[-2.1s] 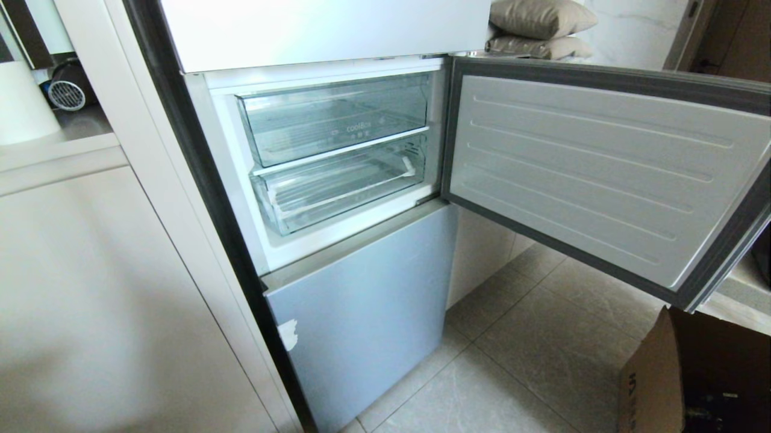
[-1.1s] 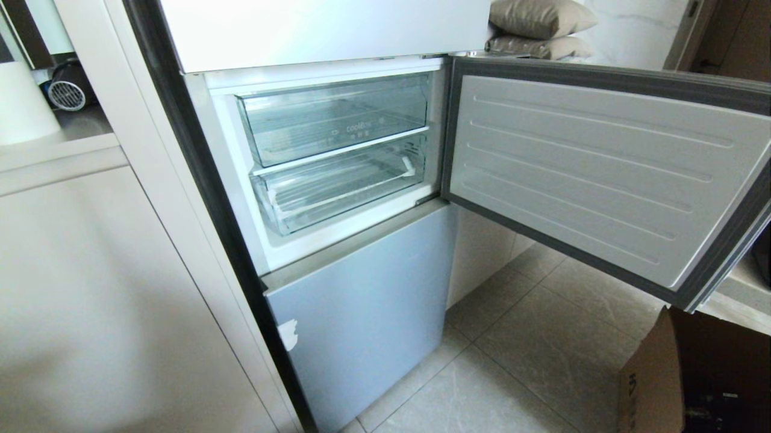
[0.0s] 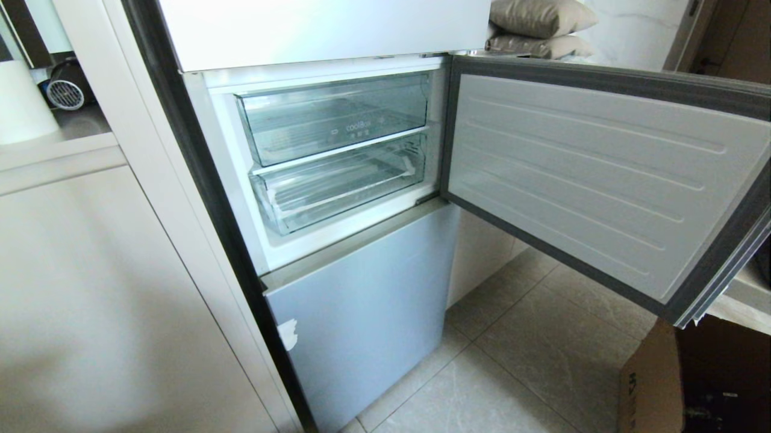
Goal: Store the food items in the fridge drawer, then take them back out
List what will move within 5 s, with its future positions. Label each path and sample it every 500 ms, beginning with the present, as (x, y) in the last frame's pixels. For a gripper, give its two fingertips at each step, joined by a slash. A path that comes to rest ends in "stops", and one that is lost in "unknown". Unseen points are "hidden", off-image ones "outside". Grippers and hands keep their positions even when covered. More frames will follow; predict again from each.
silver fridge door with tape strips: (607, 178) (593, 191) (505, 208) (386, 196) (399, 201) (383, 192) (362, 181) (346, 172) stops
robot's right gripper: outside outside outside (592, 210)/(592, 211) (478, 198)/(478, 198) (424, 179)/(425, 179) (392, 156)/(392, 156) (363, 186)/(363, 186) (382, 186)/(383, 186) (487, 197)/(488, 196) (727, 288)/(728, 287)

